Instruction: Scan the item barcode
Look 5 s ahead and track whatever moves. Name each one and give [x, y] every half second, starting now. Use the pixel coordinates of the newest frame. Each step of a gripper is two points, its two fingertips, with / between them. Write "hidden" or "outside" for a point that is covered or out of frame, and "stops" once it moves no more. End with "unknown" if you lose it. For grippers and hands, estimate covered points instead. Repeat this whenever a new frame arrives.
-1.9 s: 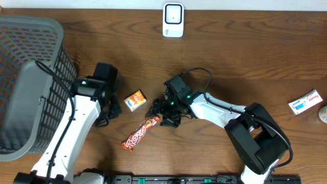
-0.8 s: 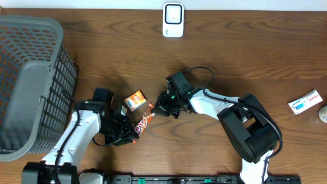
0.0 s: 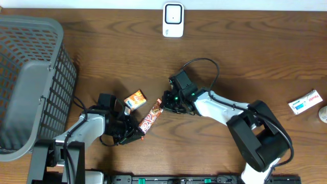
red candy bar: [150, 119] [161, 103] [161, 104] [160, 104] [160, 104] [160, 104] [160, 104] [160, 103] [162, 102] [182, 98] [209, 86]
robot's left gripper: [141, 138]/[143, 136] [139, 136]/[151, 126] [140, 133]/[151, 123] [140, 126]/[146, 121] [149, 118]/[149, 118] [150, 116]/[151, 115] [156, 119]/[156, 119] [157, 118]/[158, 118] [157, 118]/[158, 118] [157, 119]/[158, 117] [154, 101]/[159, 98]
robot's right gripper: [161, 106]/[161, 106] [170, 86]/[170, 86] [186, 86]/[197, 82] [168, 95]/[179, 95] [165, 93]/[178, 94] [161, 88]/[173, 89] [162, 89]/[171, 90] [153, 92]/[167, 92] [159, 91]/[159, 91] [188, 80]/[188, 80] [209, 71]/[209, 71]

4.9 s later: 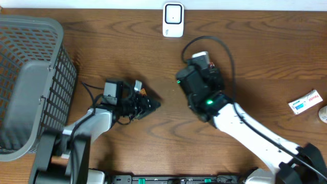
red candy bar: [211, 83] [204, 97] [205, 99] [206, 99] [193, 100] [169, 103] [144, 105] [139, 106] stops
robot's left gripper: [156, 110]/[160, 106] [135, 91]/[139, 87] [133, 90]/[137, 86] [133, 90]/[137, 86] [133, 90]/[137, 86] [133, 92]/[137, 87] [133, 94]/[137, 89] [128, 109]/[134, 104] [126, 112]/[132, 107] stops
robot's right gripper: [212, 68]/[212, 68] [193, 87]/[193, 87] [179, 105]/[184, 97] [189, 97]/[198, 90] [194, 89]/[194, 89] [159, 88]/[159, 88] [172, 86]/[177, 87] [156, 87]/[162, 87] [145, 90]/[151, 90] [144, 88]/[144, 88] [144, 84]/[144, 84]

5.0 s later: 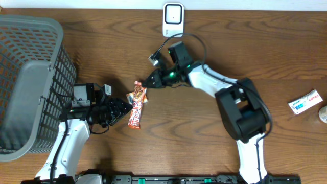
red candy bar: [137, 105] [138, 109] [138, 109] [138, 109] [141, 112] [150, 104] [159, 95] [159, 89] [158, 74] [158, 64] [158, 69]
robot's left gripper: [125, 112]/[131, 107] [125, 113]/[131, 108] [125, 115]/[132, 109] [112, 114]/[118, 107] [111, 115]/[118, 107] [109, 117]/[120, 105] stops
robot's right gripper: [144, 84]/[144, 84] [151, 68]/[164, 62] [148, 96]/[161, 94] [142, 108]/[154, 106] [139, 115]/[139, 115] [163, 99]/[163, 99] [156, 98]/[156, 98] [156, 88]/[156, 88] [152, 69]/[152, 69] [151, 62]/[151, 62] [153, 70]/[153, 70]

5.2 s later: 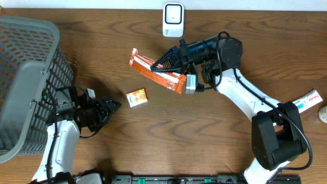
red candy bar: [157, 72] [156, 69] [157, 52] [172, 36] [170, 7] [174, 4] [176, 14] [222, 41] [280, 92] [300, 129] [305, 136]
robot's right gripper: [152, 71]/[152, 71] [148, 65]/[148, 65] [155, 53]/[155, 53] [173, 33]/[173, 33] outside [188, 6]/[188, 6] [184, 15]/[184, 15] [227, 20]/[227, 20] [311, 88]/[311, 88] [309, 94]/[323, 116] [206, 54]/[230, 65]

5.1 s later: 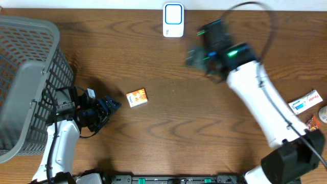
robot's left gripper: [108, 118]/[120, 105] [111, 107]/[123, 98] [99, 91]/[117, 89] [86, 86]/[108, 85] [86, 87]/[108, 86] [86, 87]/[108, 86] [86, 87]/[108, 86] [88, 87]/[109, 85] [92, 90]/[112, 87] stops
robot's right gripper: [185, 58]/[210, 66] [143, 85]/[167, 84] [136, 95]/[159, 90] [126, 105]/[147, 96] [135, 107]/[149, 100] [132, 101]/[152, 91] [132, 100]/[149, 91] [146, 101]/[155, 97] [187, 104]/[197, 102] [190, 103]/[213, 99] [190, 113]/[190, 113]

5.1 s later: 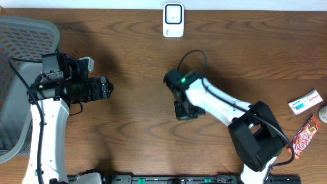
small orange and white box: hidden hidden hidden hidden hidden [204, 97] [204, 97] [203, 98] [197, 99] [193, 97] [193, 97]
robot's right gripper: [192, 119]/[192, 119] [190, 110]/[190, 110] [197, 123]/[197, 123] [201, 111]/[201, 111] [174, 98]/[174, 98] [204, 76]/[204, 76] [222, 84]/[222, 84] [215, 94]/[215, 94] [202, 108]/[202, 108] [184, 88]/[184, 88] [174, 86]/[195, 89]

